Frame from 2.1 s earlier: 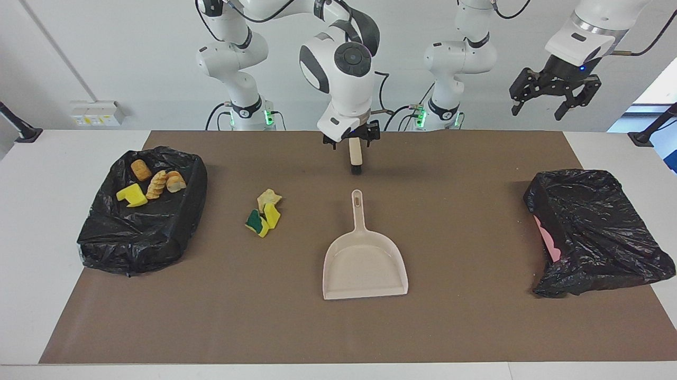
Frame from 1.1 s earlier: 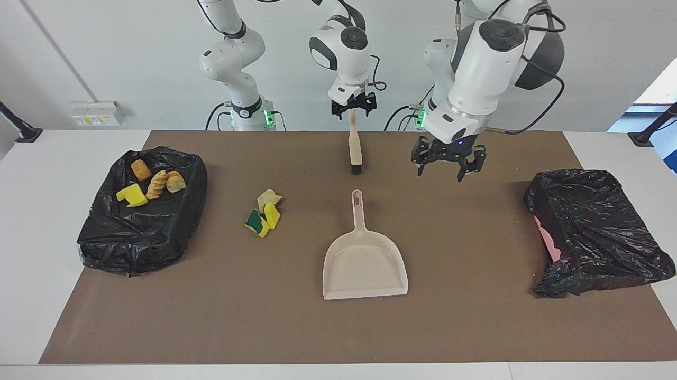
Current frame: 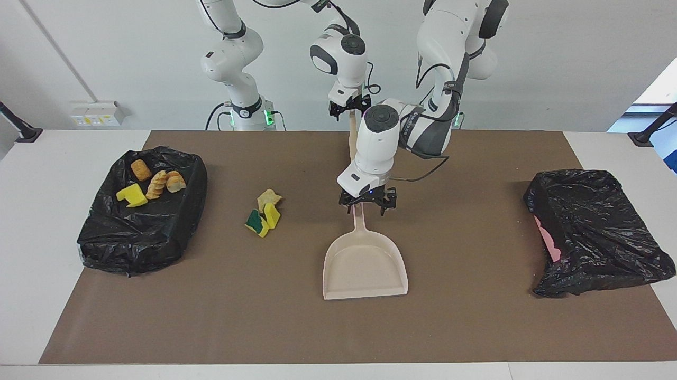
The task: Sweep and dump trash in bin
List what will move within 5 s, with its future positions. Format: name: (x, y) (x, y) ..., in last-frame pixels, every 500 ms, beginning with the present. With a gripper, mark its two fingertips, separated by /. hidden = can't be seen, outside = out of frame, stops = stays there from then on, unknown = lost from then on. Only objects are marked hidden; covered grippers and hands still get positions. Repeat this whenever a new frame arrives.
beige dustpan: (364, 258) (364, 258) (364, 258) (352, 259) (349, 241) (346, 227) (348, 210) (345, 203) (341, 197) (343, 198) (352, 200)
beige hand brush with black bristles: (355, 147) (355, 147) (353, 148) (343, 147) (312, 163) (264, 181) (233, 191) (252, 194) (292, 187) (312, 179) (307, 166)
large yellow and green sponge piece: (257, 223) (257, 223) (257, 223) (257, 223) (257, 223) (257, 223) (257, 223) (271, 220) (313, 210) (340, 207) (349, 210)
small yellow sponge piece: (271, 214) (271, 214) (271, 214) (271, 214) (271, 214) (271, 214) (271, 214) (283, 211) (319, 200) (343, 195) (351, 197)
piece of bread: (269, 199) (269, 199) (269, 199) (269, 199) (269, 199) (269, 199) (269, 199) (277, 197) (305, 189) (332, 185) (340, 188)
robot's left gripper: (351, 212)/(381, 214) (345, 212)/(374, 215) (348, 215)/(369, 216) (353, 214)/(363, 216) (368, 196)/(378, 200) (381, 190)/(388, 196) (384, 182)/(389, 190) (383, 180)/(387, 188) (379, 178)/(381, 185) (380, 177)/(382, 185) (389, 184)/(392, 191)
robot's right gripper: (339, 120)/(361, 116) (346, 121)/(354, 120) (344, 125)/(351, 124) (333, 125)/(340, 124) (300, 135)/(307, 134) (259, 150)/(267, 151) (228, 158)/(236, 159) (239, 163)/(247, 163) (287, 157)/(294, 155) (307, 144)/(314, 143) (297, 134)/(305, 133)

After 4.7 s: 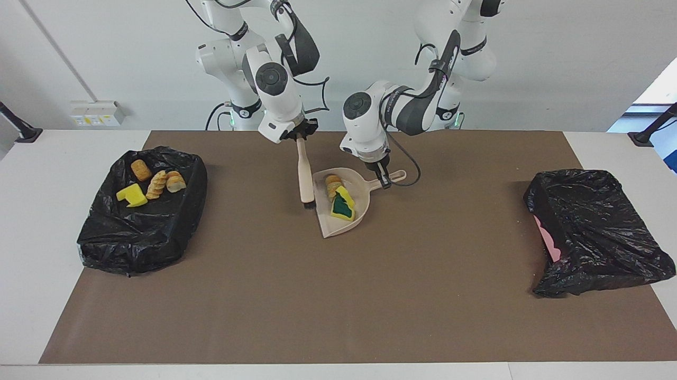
beige dustpan: (347, 198) (356, 202) (401, 199) (492, 205) (576, 199) (624, 197) (645, 194) (653, 188) (650, 183) (610, 190) (539, 206)
beige hand brush with black bristles: (305, 173) (310, 160) (321, 151) (328, 150) (338, 154) stops
large yellow and green sponge piece: (343, 209) (355, 211) (399, 208) (499, 215) (588, 208) (636, 205) (649, 205) (633, 203) (607, 217) (594, 224) (594, 224)
small yellow sponge piece: (345, 196) (357, 197) (401, 192) (493, 196) (575, 189) (627, 186) (640, 190) (616, 195) (603, 197) hidden hidden
piece of bread: (334, 187) (346, 189) (386, 184) (469, 193) (547, 189) (597, 183) (613, 184) (588, 198) (580, 203) hidden hidden
robot's left gripper: (383, 180)/(386, 188) (398, 183)/(402, 191) (448, 178)/(453, 186) (529, 169)/(539, 175) (599, 159)/(613, 164) (671, 156)/outside outside outside outside outside (578, 169)/(588, 177)
robot's right gripper: (298, 140)/(305, 138) (306, 127)/(314, 127) (317, 120)/(324, 120) (326, 120)/(333, 120) (335, 125)/(341, 125) (334, 127)/(341, 128) (331, 129)/(345, 129) (322, 140)/(348, 141) (293, 154)/(323, 156) (231, 159)/(264, 163) (166, 145)/(201, 148)

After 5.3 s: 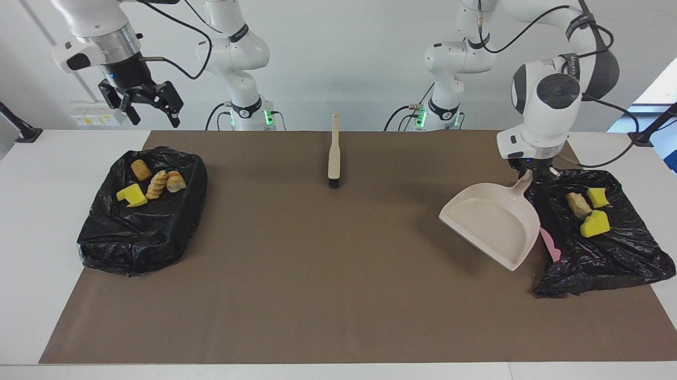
beige dustpan: (493, 220) (429, 226) (384, 236) (363, 252) (354, 259) (347, 261) (339, 260) (332, 258) stops
robot's left gripper: (522, 178)/(533, 184) (434, 182)/(445, 185) (377, 190)/(388, 191) (360, 206)/(371, 206) (345, 216)/(356, 216) (339, 217)/(349, 217) (330, 215)/(340, 216) (325, 212)/(347, 213) (375, 194)/(410, 194) (454, 150)/(493, 151) (492, 124)/(532, 125)

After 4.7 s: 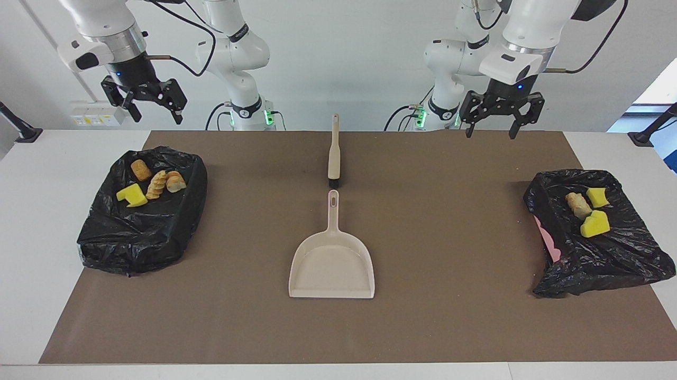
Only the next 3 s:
robot's left gripper: (470, 136)/(510, 137) (496, 121)/(536, 123) (514, 118)/(554, 121) (515, 114)/(555, 118) (513, 107)/(551, 112) (516, 113)/(555, 117) (517, 111)/(557, 115)

